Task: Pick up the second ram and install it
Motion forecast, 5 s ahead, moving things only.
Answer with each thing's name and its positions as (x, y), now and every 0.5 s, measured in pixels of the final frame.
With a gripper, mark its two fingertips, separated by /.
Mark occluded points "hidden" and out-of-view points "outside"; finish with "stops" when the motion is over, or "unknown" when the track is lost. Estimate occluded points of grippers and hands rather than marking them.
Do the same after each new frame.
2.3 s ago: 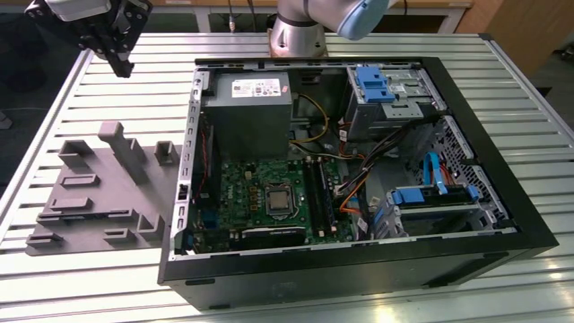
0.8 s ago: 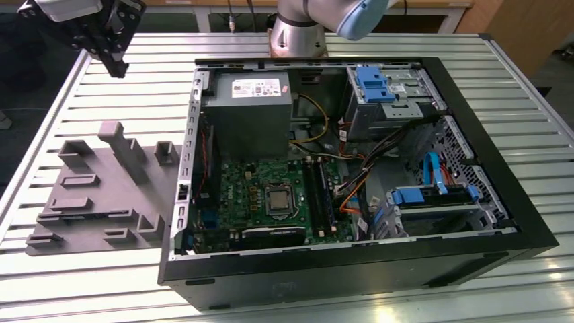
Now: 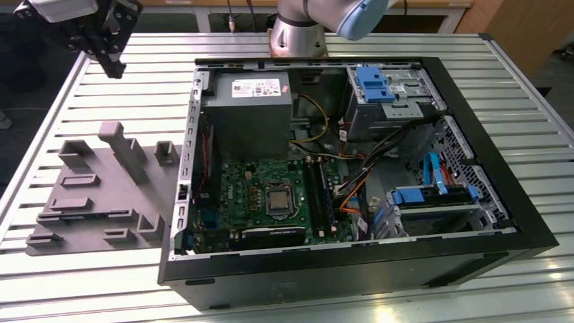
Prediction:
gripper: (118, 76)/(118, 76) (117, 77)/(116, 77) (116, 78)/(115, 78) (115, 79)/(114, 79) (114, 80)/(113, 80) (113, 81)/(113, 81) (112, 82)/(112, 82) (112, 83)/(111, 83) stops

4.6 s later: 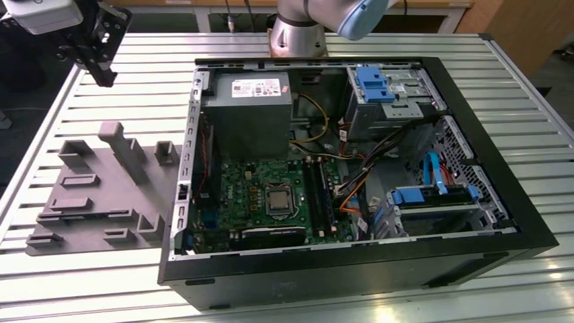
gripper: (109, 85)/(109, 85) (108, 86)/(108, 86) (107, 86)/(107, 86) (106, 87)/(106, 87) (106, 88)/(105, 88) (104, 88)/(104, 88) (103, 89)/(103, 89) (102, 89)/(102, 89) stops

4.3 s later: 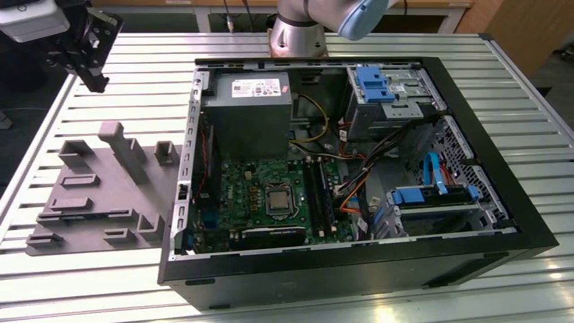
gripper: (101, 90)/(100, 90) (100, 91)/(99, 91) (99, 92)/(98, 92) (97, 93)/(97, 93) (94, 95)/(94, 95) (91, 96)/(91, 96) (89, 97)/(89, 97) (87, 98)/(87, 98) (85, 99)/(85, 99) stops

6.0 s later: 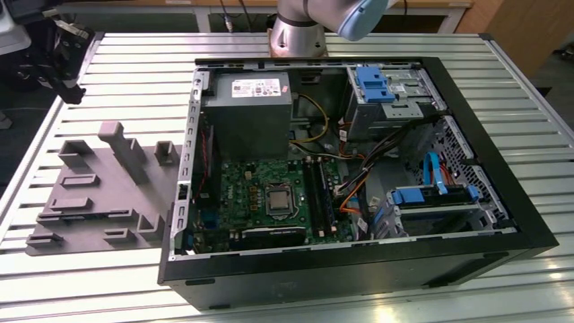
gripper: (77, 102)/(76, 102) (75, 103)/(74, 103) (73, 103)/(72, 103) (70, 104)/(70, 104) (68, 105)/(68, 105) (66, 106)/(66, 106) (64, 107)/(64, 107) (63, 108)/(62, 108) (61, 109)/(60, 109) stops

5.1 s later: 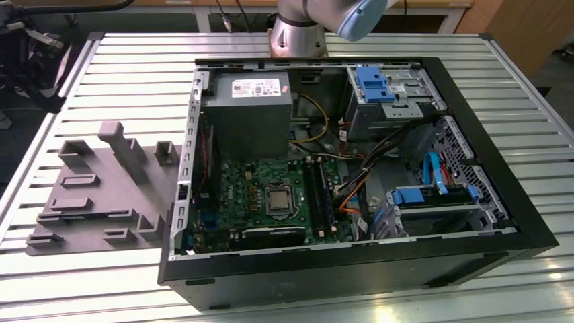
gripper: (57, 111)/(56, 111) (56, 112)/(55, 112) (55, 112)/(54, 112) (54, 113)/(54, 113) (53, 114)/(53, 114) (52, 115)/(52, 115) (51, 118)/(51, 118) (50, 120)/(50, 120) (49, 122)/(49, 122) stops

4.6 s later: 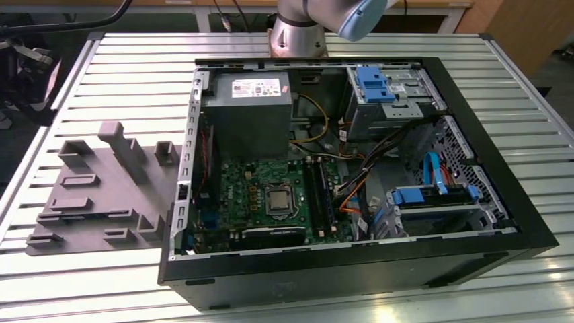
gripper: (48, 123)/(48, 123) (47, 125)/(47, 125) (46, 126)/(45, 126) (45, 127)/(45, 127) (44, 128)/(44, 128) (44, 129)/(43, 129) (43, 130)/(42, 130) (41, 132)/(41, 132) (40, 133)/(40, 133) stops

